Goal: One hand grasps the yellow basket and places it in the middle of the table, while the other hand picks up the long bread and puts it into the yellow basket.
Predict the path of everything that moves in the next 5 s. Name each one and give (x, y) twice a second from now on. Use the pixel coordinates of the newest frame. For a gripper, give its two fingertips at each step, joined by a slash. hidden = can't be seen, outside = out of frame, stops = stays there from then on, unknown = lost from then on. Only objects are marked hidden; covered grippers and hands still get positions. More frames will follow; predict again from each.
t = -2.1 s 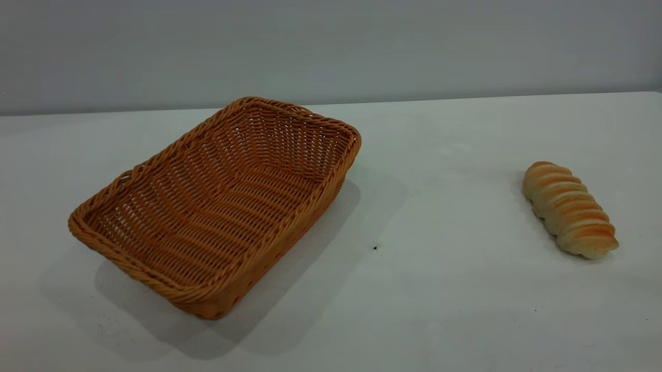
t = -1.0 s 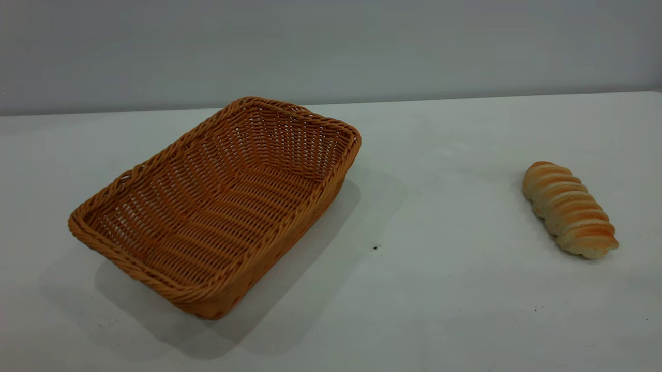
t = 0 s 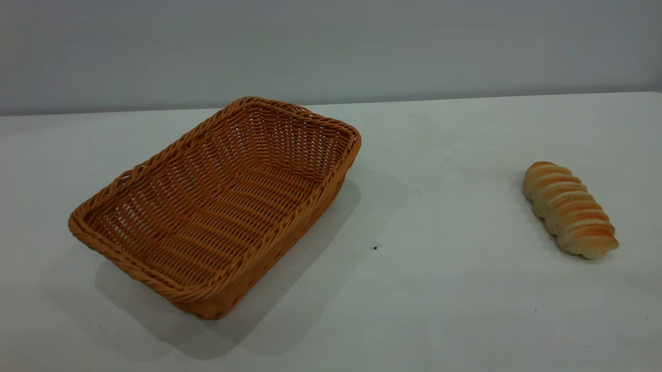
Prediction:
yellow-brown wicker basket: (217, 205) (217, 205) (217, 205) (217, 205) (217, 205) (217, 205) (217, 205) (218, 205) (245, 208) (274, 197) (293, 187)
robot's left gripper: outside outside outside outside outside/(12, 166) (37, 244)/(96, 209) (67, 250)/(118, 213) (95, 268)/(143, 232) (123, 268)/(147, 247) (148, 240)/(156, 234) (172, 184)/(180, 180)

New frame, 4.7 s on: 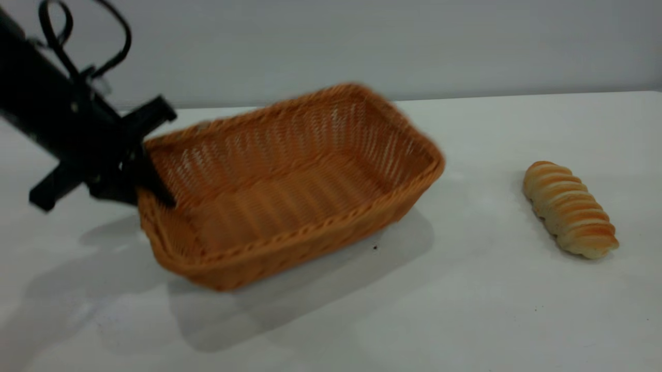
yellow-brown wicker basket: (288, 186) (297, 189) (309, 203) (322, 217) (328, 222) stops
long ridged bread: (570, 210) (570, 210) (570, 210) (570, 210) (570, 210) (570, 210) (570, 210) (570, 210) (570, 210) (574, 213) (589, 218)
robot's left gripper: (163, 207)/(171, 201) (166, 189)/(174, 185) (188, 221)/(195, 218) (197, 211)/(209, 207) (189, 208)/(230, 195) (177, 119)/(217, 108) (156, 57)/(193, 49) outside outside outside outside
robot's right gripper: outside outside outside outside outside outside (596, 131)/(655, 113) (564, 184)/(613, 168) (549, 200)/(593, 185) (553, 218)/(595, 204) (582, 214)/(586, 213)

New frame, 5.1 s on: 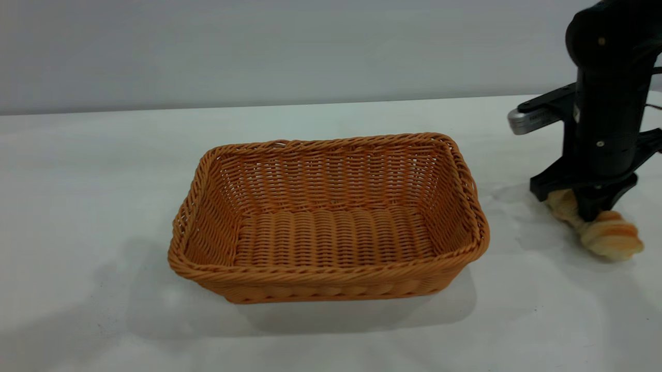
long ridged bread: (592, 219) (575, 119) (409, 112) (377, 171) (346, 231) (341, 241) stops
robot's right gripper: (588, 213)/(592, 211) (571, 113)/(576, 112) (412, 117)/(416, 115) (361, 199)/(379, 184) (370, 211)/(402, 184) (395, 126)/(415, 107) (472, 18)/(491, 1) outside outside outside outside

